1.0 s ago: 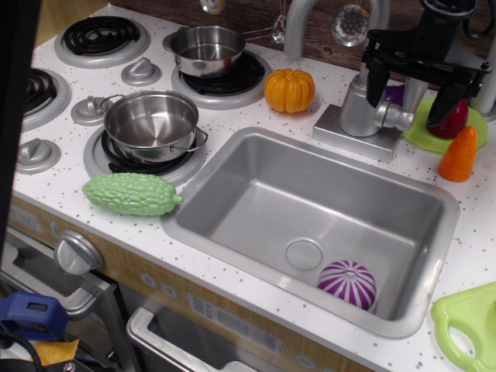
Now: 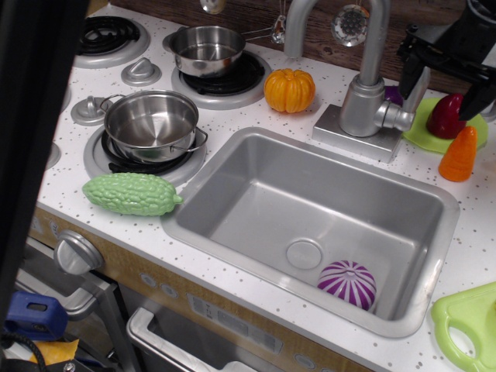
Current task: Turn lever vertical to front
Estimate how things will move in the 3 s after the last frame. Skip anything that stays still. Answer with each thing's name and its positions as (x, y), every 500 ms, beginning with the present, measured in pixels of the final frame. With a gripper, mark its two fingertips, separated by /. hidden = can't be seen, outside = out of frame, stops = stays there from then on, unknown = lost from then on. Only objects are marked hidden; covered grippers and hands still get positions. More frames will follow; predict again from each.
silver faucet lever: (410, 98) (410, 98) (410, 98) (408, 100) (404, 111) (400, 120) (398, 130)
black gripper: (404, 98)/(463, 120) (393, 90)/(448, 111) (398, 88)/(434, 102) (398, 94)/(428, 105) (388, 120)/(420, 126) (385, 134)/(417, 136) (381, 154)/(412, 157)

